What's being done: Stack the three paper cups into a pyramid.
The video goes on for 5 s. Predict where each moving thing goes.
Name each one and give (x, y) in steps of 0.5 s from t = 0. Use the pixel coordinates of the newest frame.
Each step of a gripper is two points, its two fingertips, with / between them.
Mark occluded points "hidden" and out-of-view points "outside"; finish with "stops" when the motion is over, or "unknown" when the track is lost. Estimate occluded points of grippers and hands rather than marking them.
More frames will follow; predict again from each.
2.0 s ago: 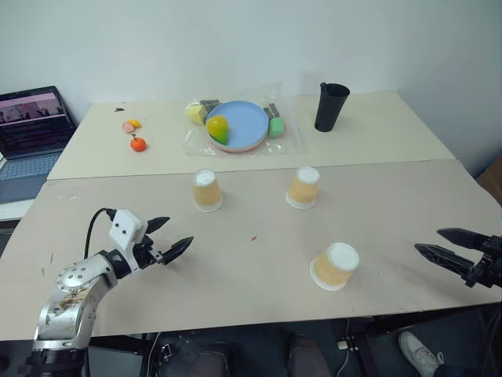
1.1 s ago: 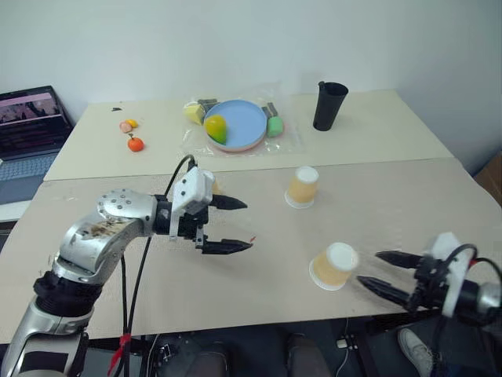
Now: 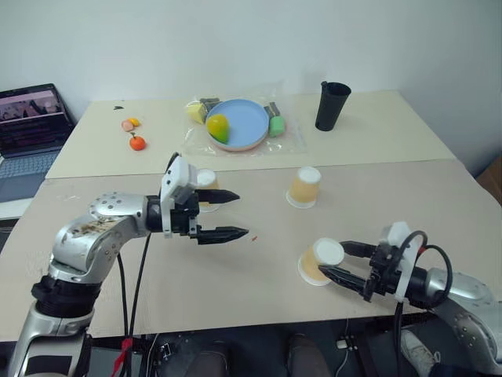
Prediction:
tan paper cup: (320, 262) (316, 238) (259, 227) (233, 226) (230, 222) stops
tan paper cup: (303, 188) (299, 187) (301, 187) (300, 186) (297, 186) (296, 185) (296, 185) (294, 185) (293, 185) (294, 190) (292, 230)
tan paper cup: (207, 191) (203, 191) (204, 190) (202, 190) (199, 191) stops
left gripper: (240, 197)/(249, 231) (207, 205)/(219, 229) (171, 204)/(189, 225) (167, 204)/(187, 224) (182, 193)/(202, 216) (200, 180)/(217, 204) (205, 176)/(221, 201) (205, 176)/(223, 202) (201, 174)/(219, 199) (195, 180)/(215, 205) (177, 191)/(197, 214)
right gripper: (335, 245)/(318, 267) (328, 227)/(313, 241) (268, 211)/(259, 232) (238, 209)/(230, 232) (256, 198)/(246, 221) (321, 181)/(301, 197) (323, 174)/(302, 188) (317, 167)/(296, 181) (306, 169)/(286, 183) (302, 174)/(286, 186) (296, 210)/(287, 229)

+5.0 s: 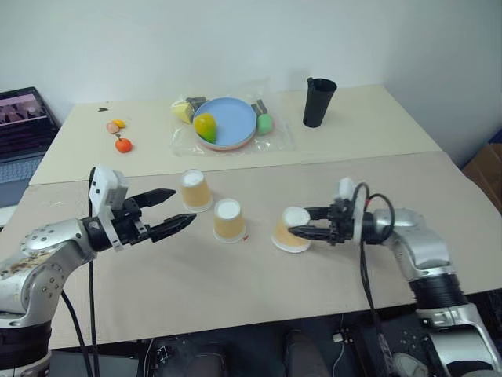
tan paper cup: (292, 230) (269, 227) (264, 221) (259, 223) (261, 226) stops
tan paper cup: (196, 191) (195, 191) (195, 191) (195, 191) (196, 190) (196, 191) (201, 189) (200, 189) (201, 189) (203, 188) (246, 166)
left gripper: (177, 191)/(197, 214) (176, 188)/(197, 211) (181, 188)/(202, 211) (181, 188)/(202, 211) (185, 183)/(205, 204) (167, 184)/(190, 201) (152, 192)/(177, 207) (178, 176)/(200, 190) (187, 169)/(210, 183) (197, 171)/(216, 183) (240, 144)/(256, 167)
right gripper: (296, 210)/(287, 229) (273, 208)/(264, 228) (267, 203)/(258, 221) (265, 203)/(254, 226) (295, 204)/(288, 225) (321, 196)/(309, 215) (318, 196)/(305, 216) (323, 195)/(308, 216) (328, 195)/(312, 214) (329, 196)/(314, 215) (329, 200)/(314, 221)

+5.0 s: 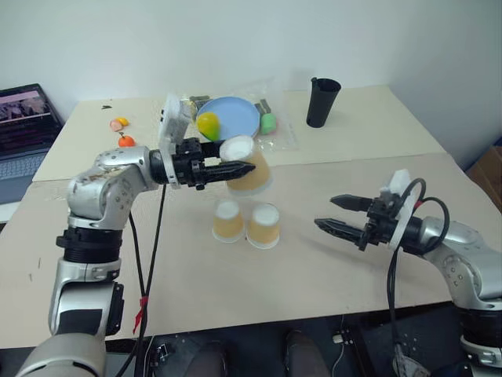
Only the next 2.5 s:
tan paper cup: (246, 166) (238, 184) (245, 191) (244, 196) stops
left gripper: (240, 144)/(256, 167) (236, 161)/(247, 185) (246, 165)/(254, 190) (241, 153)/(249, 177) (224, 121)/(238, 140) (197, 114)/(214, 130)

